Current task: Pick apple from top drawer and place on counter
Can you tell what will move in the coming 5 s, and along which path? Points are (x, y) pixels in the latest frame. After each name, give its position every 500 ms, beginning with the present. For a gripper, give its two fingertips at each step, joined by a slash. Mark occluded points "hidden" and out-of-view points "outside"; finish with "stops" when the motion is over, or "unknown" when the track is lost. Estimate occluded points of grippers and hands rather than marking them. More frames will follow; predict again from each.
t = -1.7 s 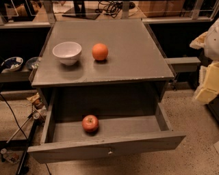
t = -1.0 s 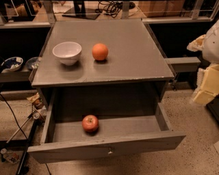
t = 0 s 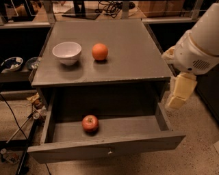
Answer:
robot gripper: (169, 108)/(163, 58) (162, 113)/(154, 61) (154, 118)/(149, 68) (146, 121)/(145, 73) (141, 121)/(142, 74) (131, 125)/(133, 83) (121, 129)/(125, 92) (114, 127)/(119, 92) (105, 128)/(110, 95) (100, 130)/(105, 99) (96, 131)/(101, 102)

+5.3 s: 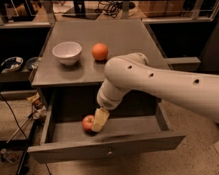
robot gripper: (95, 131)/(100, 102) (91, 131)/(96, 103) (86, 135)/(91, 109) (85, 134)/(91, 109) (87, 135)/(93, 110) (87, 137)/(93, 111) (85, 137)/(91, 112) (85, 138)/(91, 113) (86, 135)/(90, 115) (86, 133)/(89, 116) (86, 134)/(88, 117)

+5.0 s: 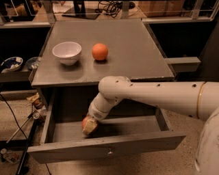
red apple: (90, 124) (91, 125) (93, 124) (96, 122) (101, 117) (106, 112) (110, 110) (117, 108) (124, 106) (133, 97) (128, 94)
robot gripper: (86, 134)/(88, 117) (87, 134)/(90, 117) (88, 133)/(91, 116) (91, 130)/(94, 113) (95, 125)/(98, 109) (100, 121)/(103, 105) (104, 119)/(106, 103) (110, 116)/(112, 100) (116, 114)/(118, 97) (124, 106)/(127, 89) (119, 102)/(121, 86)

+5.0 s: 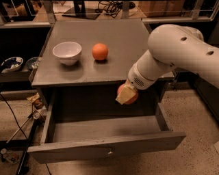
red apple: (128, 94) (131, 90) (137, 84) (138, 78) (134, 70) (131, 63) (132, 57) (130, 58) (128, 57) (128, 58) (127, 60)
robot gripper: (119, 102)/(121, 86) (122, 98)/(125, 82) (127, 91)/(130, 75) (129, 85)/(131, 70) (125, 77)/(128, 63) (122, 69)/(126, 56) (123, 63)/(126, 51) (122, 62)/(125, 51) (120, 61)/(124, 51) (120, 62)/(123, 52) (119, 63)/(122, 53)

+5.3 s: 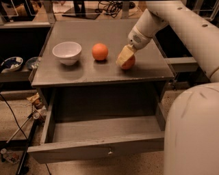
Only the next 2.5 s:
robot gripper: (119, 64)/(122, 54) (118, 66)/(121, 56) (118, 67)/(121, 57) (118, 67)/(121, 57) (117, 67)/(121, 57) (116, 68)/(122, 53)

